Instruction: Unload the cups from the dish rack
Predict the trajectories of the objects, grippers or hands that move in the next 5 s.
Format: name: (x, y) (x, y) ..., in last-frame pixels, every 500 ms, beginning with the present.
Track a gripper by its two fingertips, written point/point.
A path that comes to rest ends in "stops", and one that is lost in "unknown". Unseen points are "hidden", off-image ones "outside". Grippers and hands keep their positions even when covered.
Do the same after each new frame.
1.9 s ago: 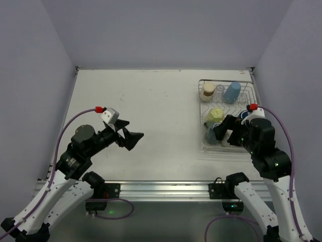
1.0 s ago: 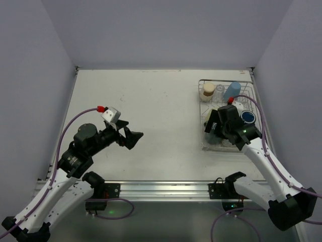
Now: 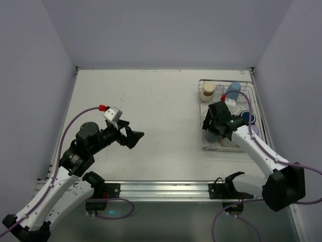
grey-teal mug: (213, 133) (210, 119) (182, 118) (164, 120) (146, 107) (119, 95) (108, 97) stops
robot's left gripper: (130, 123)/(143, 133) (144, 124)/(152, 132) (159, 127)/(161, 132) (162, 127)/(162, 128) (152, 111)/(153, 111) (123, 96)/(124, 96) (114, 100)/(115, 100) (106, 99)/(119, 97) (110, 78)/(126, 76) (127, 116)/(140, 121) (133, 123)/(146, 131)
robot's right gripper: (208, 126)/(223, 130) (211, 114)/(226, 119) (183, 114)/(189, 117) (165, 118)/(169, 120) (170, 121)/(178, 122) (179, 133)/(192, 133) (181, 138)/(195, 136) (184, 136)/(198, 135) (211, 127)/(228, 133) (229, 126)/(248, 135) (226, 125)/(245, 131)

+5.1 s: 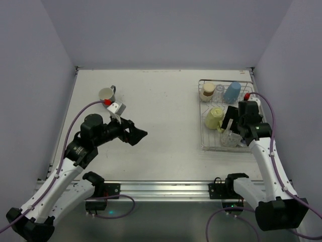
white patterned mug with orange interior: (231, 138) (231, 138) (231, 138) (231, 137) (228, 124) (195, 126) (175, 124) (162, 120) (146, 108) (134, 96) (133, 95)
robot's left gripper: (134, 124)/(147, 132) (137, 125)/(149, 135) (138, 127)/(150, 137) (138, 127)/(151, 137) (149, 128)/(158, 138) (167, 129)/(171, 135) (173, 129)/(175, 131) (163, 127)/(164, 128) (152, 103)/(154, 103) (141, 94)/(143, 95) (137, 94)/(142, 95)
robot's right gripper: (226, 125)/(246, 130) (227, 126)/(246, 132) (226, 128)/(245, 134) (226, 128)/(244, 134) (229, 116)/(246, 125) (201, 118)/(210, 122) (179, 123)/(183, 124) (179, 120)/(182, 121) (183, 119)/(193, 121) (192, 130)/(205, 129) (197, 130)/(213, 132)

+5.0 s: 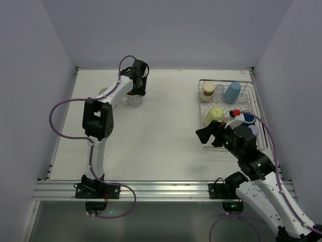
yellow-green mug: (215, 118) (215, 118) (214, 119) (213, 116) (212, 106) (183, 118) (172, 119) (164, 105) (157, 101) (153, 96) (152, 95)
robot's left gripper: (138, 95)/(142, 95) (130, 83)/(147, 84) (137, 113)/(151, 119) (141, 129)/(152, 136) (156, 127)/(162, 133) (168, 123)/(171, 127) (172, 122)/(172, 123) (165, 109)/(166, 109) (165, 105)/(167, 105) (158, 101)/(159, 101) (151, 96)/(163, 100)
robot's right gripper: (197, 131)/(212, 132) (209, 116)/(227, 121) (208, 115)/(226, 118) (208, 113)/(223, 115) (217, 99)/(232, 104) (187, 116)/(194, 117) (177, 116)/(181, 117) (187, 114)/(197, 116) (194, 123)/(209, 125) (196, 126)/(211, 128) (198, 124)/(213, 127)

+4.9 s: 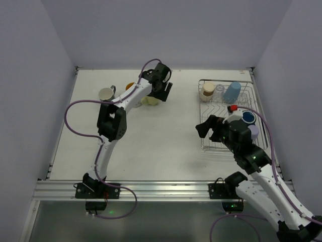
lavender cup: (249, 136) hidden hidden (249, 136) (249, 136) (239, 122) (206, 116) (178, 119) (159, 117) (126, 112) (111, 118)
robot's left gripper: (152, 96)/(163, 101) (152, 84)/(168, 89) (140, 116)/(152, 126) (139, 135)/(149, 149) (139, 136)/(149, 151) (138, 135)/(149, 149) (156, 133)/(164, 144) (170, 126)/(175, 133) (166, 121)/(168, 122) (126, 114)/(128, 114) (114, 120)/(118, 120)
robot's right gripper: (197, 126)/(212, 128) (215, 118)/(229, 123) (239, 118)/(256, 130) (248, 122)/(263, 135) (245, 127)/(256, 136) (251, 118)/(261, 128) (209, 110)/(217, 113) (179, 121)/(181, 119) (175, 122)/(178, 121) (182, 128)/(193, 128) (186, 132)/(197, 131)

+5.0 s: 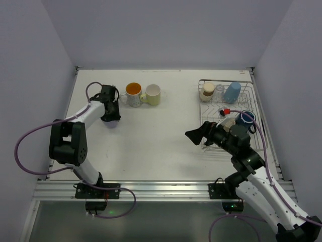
small speckled beige cup: (228, 125) hidden hidden hidden (228, 125) (226, 123) (215, 114) (197, 121) (186, 126) (179, 126) (158, 120)
robot's left gripper: (114, 121)/(118, 120) (106, 108)/(122, 105) (131, 113)/(144, 119) (144, 130)/(153, 143) (145, 131)/(154, 145) (146, 132)/(155, 145) (151, 131)/(160, 141) (168, 123)/(173, 130) (176, 123)/(179, 127) (180, 126)/(180, 126) (165, 119)/(166, 119)
robot's right gripper: (186, 132)/(198, 131) (190, 131)/(203, 131) (216, 119)/(230, 125) (220, 121)/(236, 129) (221, 122)/(236, 129) (222, 121)/(233, 126) (214, 113)/(225, 118) (193, 123)/(199, 123) (186, 131)/(190, 129) (177, 134)/(180, 133) (179, 138)/(186, 134)

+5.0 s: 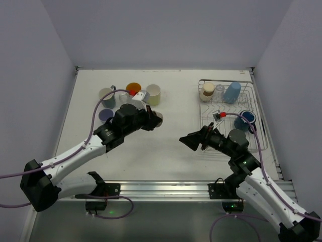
small speckled beige cup: (156, 119) (131, 121) (127, 120) (127, 120) hidden (127, 120) stops
dark blue mug: (245, 122) (245, 122) (245, 122) (245, 122) hidden (245, 122) (244, 122) (243, 122) (241, 122) (241, 112) (223, 108)
robot's left gripper: (160, 119)/(160, 119) (136, 120)/(136, 120) (132, 118)/(132, 118) (125, 115)/(137, 116) (140, 107)/(152, 113) (136, 127)/(148, 137) (139, 132)/(150, 145) (139, 133)/(150, 145) (136, 130)/(149, 141) (142, 133)/(153, 144) (162, 129)/(169, 139)
robot's right gripper: (180, 138)/(187, 135) (183, 141)/(193, 138) (185, 143)/(195, 140) (190, 136)/(203, 136) (225, 118)/(240, 127) (241, 115)/(257, 126) (238, 115)/(254, 123) (238, 112)/(254, 119) (235, 114)/(251, 122) (238, 103)/(253, 113) (203, 114)/(212, 118)

